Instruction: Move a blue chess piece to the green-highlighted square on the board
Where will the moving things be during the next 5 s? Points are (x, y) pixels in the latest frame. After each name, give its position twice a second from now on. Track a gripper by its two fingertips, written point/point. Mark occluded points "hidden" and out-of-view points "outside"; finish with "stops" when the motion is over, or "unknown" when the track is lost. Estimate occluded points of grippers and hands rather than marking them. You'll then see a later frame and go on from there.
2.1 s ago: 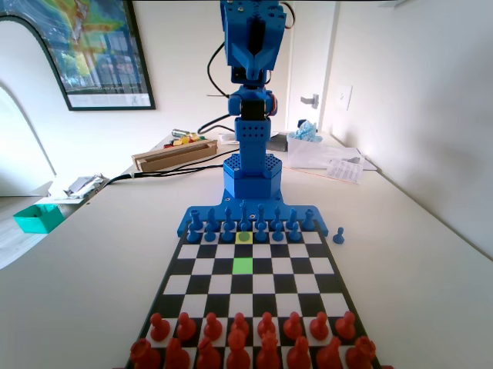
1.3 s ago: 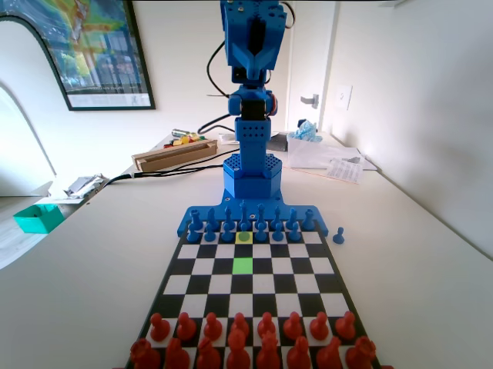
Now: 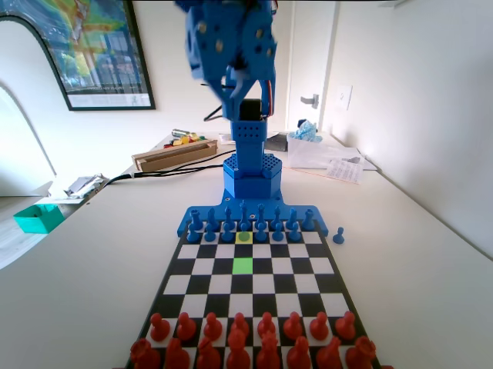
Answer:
gripper: (226, 144)/(226, 144) (207, 185)/(207, 185) (211, 220)/(216, 219) (233, 214)/(241, 212) (234, 220)/(243, 217) (236, 228)/(245, 225) (238, 231)/(246, 228) (241, 232)/(249, 229) (239, 236)/(249, 233) (239, 241)/(248, 238) (241, 243)/(249, 240)

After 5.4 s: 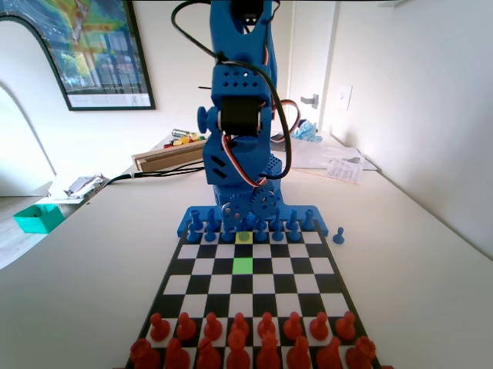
blue pawn: (244, 233) (244, 228) (243, 222) (243, 234) (242, 245) (242, 257) (242, 258) stops
gripper: (241, 242)/(247, 240) (241, 241)/(242, 241) (237, 232)/(238, 232) (232, 250)/(234, 250) (232, 271)/(233, 271) (236, 269)/(238, 268) (236, 271)/(237, 271) (235, 276)/(238, 276) (236, 273)/(249, 270) (231, 247)/(234, 246) (225, 171)/(225, 171)

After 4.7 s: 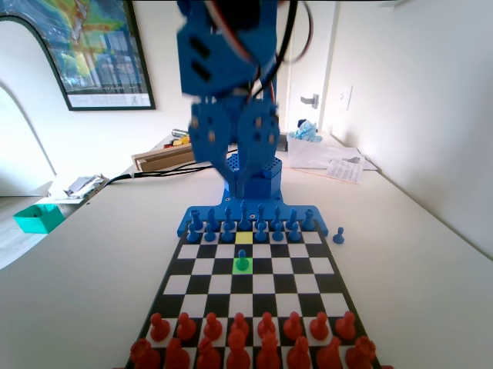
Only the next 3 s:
gripper: (229, 223)/(229, 223) (225, 136)/(225, 136) (225, 98)/(225, 98) (239, 94)/(239, 94) (242, 97)/(242, 97) stops

